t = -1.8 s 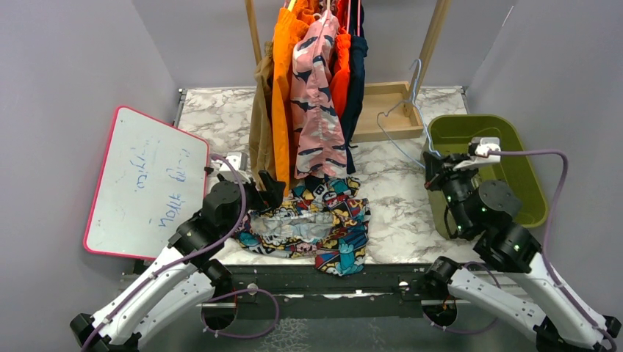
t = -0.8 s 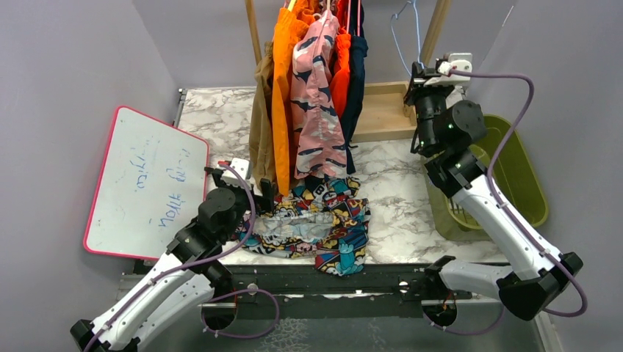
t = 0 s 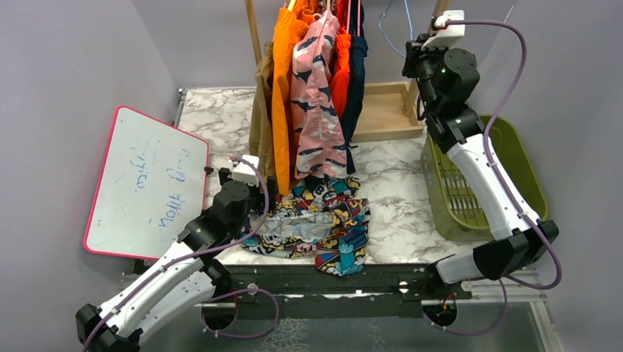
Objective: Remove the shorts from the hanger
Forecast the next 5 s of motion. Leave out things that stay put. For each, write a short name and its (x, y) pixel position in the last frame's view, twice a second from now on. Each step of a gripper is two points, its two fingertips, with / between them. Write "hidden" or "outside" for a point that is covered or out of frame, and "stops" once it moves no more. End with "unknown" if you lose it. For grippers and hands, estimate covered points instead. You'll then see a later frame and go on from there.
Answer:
light blue wire hanger: (397, 16) (400, 20) (402, 25) stops
robot's left gripper: (244, 179)/(274, 185) (240, 177)/(271, 183) (237, 177)/(268, 182) (228, 176)/(260, 177) (225, 177)/(257, 177) (218, 179)/(251, 177) (215, 179)/(248, 176) stops
robot's right gripper: (407, 42)/(408, 42) (396, 63)/(406, 62) (398, 85)/(424, 83) (376, 162)/(396, 152) (325, 234)/(331, 212) (306, 260)/(307, 235) (294, 248)/(295, 240) (290, 229)/(290, 228) (298, 218)/(301, 212) (294, 220)/(307, 196) (294, 221)/(302, 207)

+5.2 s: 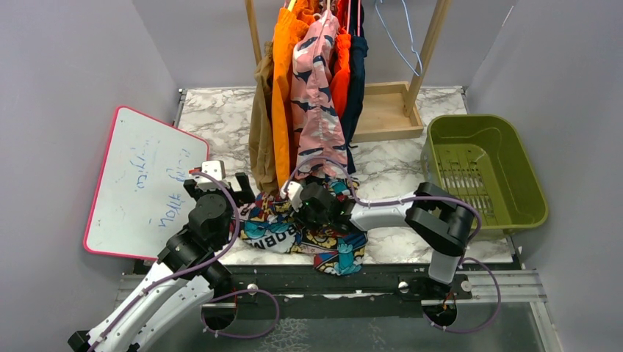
colorful comic print shorts: (311, 226) (327, 228) (343, 222) (344, 220) (340, 219) (351, 209) (389, 182) (421, 150) (454, 118) (495, 105) (485, 134)
robot's right gripper: (298, 220)/(298, 219) (324, 201)/(325, 200) (370, 196)/(371, 196) (353, 236)/(380, 232) (345, 238)/(367, 235) (360, 221)/(361, 221) (403, 179)/(405, 179) (437, 149)/(439, 149) (485, 99)/(486, 100) (541, 85)/(542, 86) (517, 116)/(519, 117)

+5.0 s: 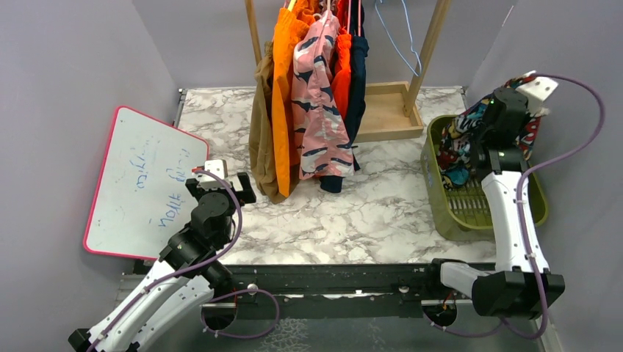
colorful comic print shorts: (485, 134) (464, 162) stops
robot's right gripper: (516, 117)/(517, 118) (484, 154)/(485, 155) (464, 158)/(467, 160) (456, 145)/(474, 156) (457, 145)/(474, 155) (439, 161)/(453, 169) (448, 131)/(471, 144) (411, 141)/(425, 148) (355, 170)/(367, 166) (353, 141)/(368, 134) (353, 94)/(373, 91)

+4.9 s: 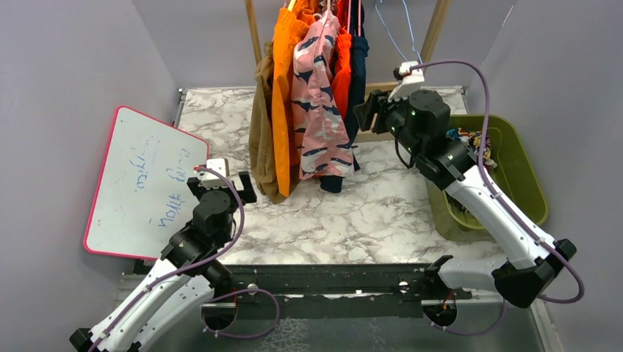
navy blue shorts: (351, 95) (351, 95) (351, 95) (352, 95) (354, 95) (358, 94) (363, 93) stops
pink wire hanger: (358, 17) (358, 17) (358, 17) (360, 17) (363, 17) (368, 16) (373, 15) stops
robot's right gripper: (355, 107)/(374, 104) (353, 64)/(374, 63) (353, 58)/(369, 58) (352, 51)/(368, 51) (356, 51)/(369, 50) (360, 41)/(373, 39) (365, 36)/(377, 34) (367, 32)/(379, 29) (368, 50)/(380, 48) (367, 58)/(385, 55) (369, 55)/(381, 53)

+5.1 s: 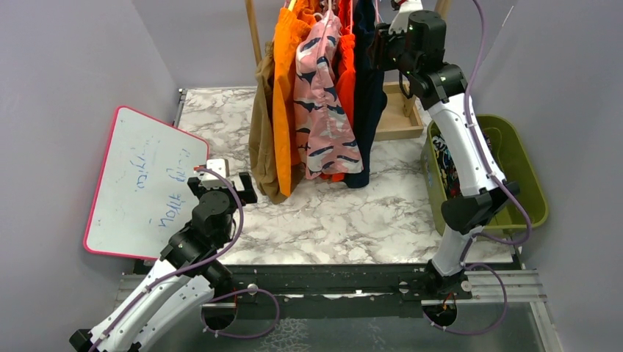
navy blue shorts: (367, 93) (369, 95) (369, 96) (366, 96) (365, 95) (366, 93) (371, 95) (375, 135) (378, 178) (373, 190) (365, 201)
pink wire hanger: (376, 16) (377, 15) (377, 15) (374, 16) (373, 16) (372, 16) (378, 23) (382, 86) (385, 156) (370, 172) (350, 188)
robot's left gripper: (216, 179)/(248, 176) (216, 179)/(248, 176) (216, 179)/(248, 176) (216, 179)/(248, 176) (216, 179)/(248, 176) (216, 179)/(249, 176) (216, 179)/(249, 176) (217, 179)/(249, 176) (218, 179)/(251, 177) (219, 179)/(251, 177) (231, 178)/(262, 181)
robot's right gripper: (369, 50)/(381, 48) (373, 30)/(386, 27) (368, 43)/(379, 42) (365, 43)/(381, 46) (362, 45)/(364, 45) (363, 38)/(364, 38) (371, 55)/(373, 55) (383, 137)/(385, 137) (394, 199)/(396, 198) (388, 224)/(389, 224) (375, 223)/(375, 222)

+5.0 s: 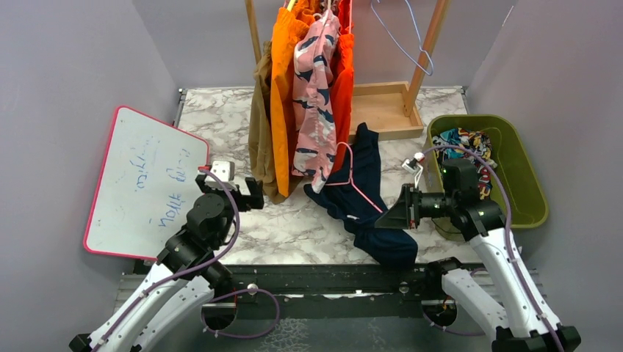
navy blue shorts: (366, 200) (356, 205) (350, 211) (348, 212) (347, 212) (345, 212) (342, 213) (330, 212) (323, 214) (322, 217) (322, 219)
pink wire hanger: (351, 187) (324, 201) (309, 201) (307, 200) (307, 199) (306, 199) (304, 199) (286, 183) (274, 176) (276, 179) (277, 182)
robot's left gripper: (230, 178)/(261, 180) (279, 180)/(301, 191) (291, 191)/(305, 196) (299, 184)/(306, 185) (303, 182)/(307, 183) (304, 184)/(307, 184) (305, 184)/(305, 184) (281, 166)/(282, 166) (266, 154)/(266, 154) (271, 162)/(271, 162) (271, 168)/(271, 168)
robot's right gripper: (375, 223)/(376, 223) (348, 233)/(349, 232) (337, 231)/(337, 230) (336, 232)/(337, 231) (336, 231)/(336, 230) (336, 231)/(336, 230) (335, 228)/(337, 225) (337, 197)/(345, 188) (316, 194)/(325, 185) (306, 198)/(312, 192) (319, 200)/(319, 200)

